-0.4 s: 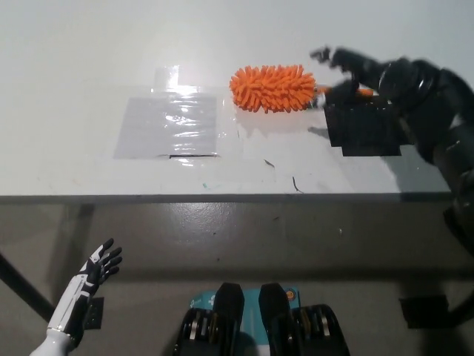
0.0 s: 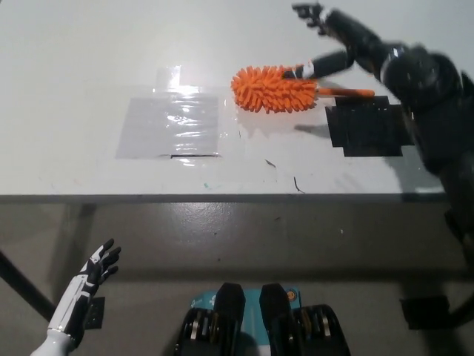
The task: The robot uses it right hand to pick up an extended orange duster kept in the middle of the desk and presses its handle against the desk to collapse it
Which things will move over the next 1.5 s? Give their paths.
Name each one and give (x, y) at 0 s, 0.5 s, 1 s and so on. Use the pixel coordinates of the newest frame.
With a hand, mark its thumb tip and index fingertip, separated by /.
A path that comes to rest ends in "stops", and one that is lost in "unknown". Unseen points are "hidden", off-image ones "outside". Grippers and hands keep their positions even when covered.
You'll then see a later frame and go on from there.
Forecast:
left robot hand: (101, 261)/(113, 240) (103, 262)/(116, 241) (114, 262)/(126, 242) (118, 260)/(131, 238)
right robot hand: (284, 75)/(293, 7) (328, 152)/(359, 93) (354, 222)/(378, 150) (343, 277)/(386, 180)

